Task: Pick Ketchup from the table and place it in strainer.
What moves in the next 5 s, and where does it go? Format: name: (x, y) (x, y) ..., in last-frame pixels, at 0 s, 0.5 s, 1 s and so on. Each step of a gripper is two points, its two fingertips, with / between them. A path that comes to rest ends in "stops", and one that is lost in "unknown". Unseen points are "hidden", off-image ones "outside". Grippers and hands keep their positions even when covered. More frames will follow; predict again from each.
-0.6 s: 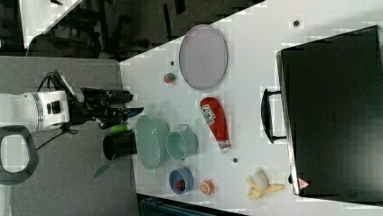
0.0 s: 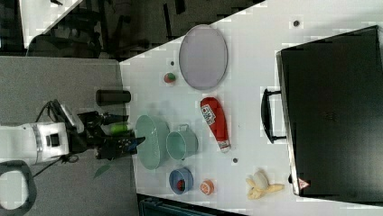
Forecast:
red ketchup bottle: (215, 122) (215, 122) (215, 122) (215, 122) (215, 122) (213, 119) (189, 121) (163, 121) (152, 129) (140, 136) (143, 141)
robot gripper: (145, 139)/(128, 118) (177, 129)/(168, 121) (198, 124)/(193, 122) (210, 123)/(206, 120) (220, 122)/(215, 119) (222, 123)/(216, 119) (198, 124)/(192, 121) (170, 124)/(164, 122) (159, 133)/(153, 131) (148, 142)/(143, 139) (148, 147)/(143, 145)

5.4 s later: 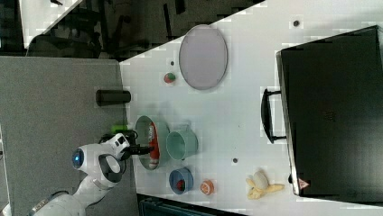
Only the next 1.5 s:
robot gripper: (154, 149)/(149, 146) (152, 139)/(141, 136) (152, 125)/(136, 115) (149, 138)/(133, 117)

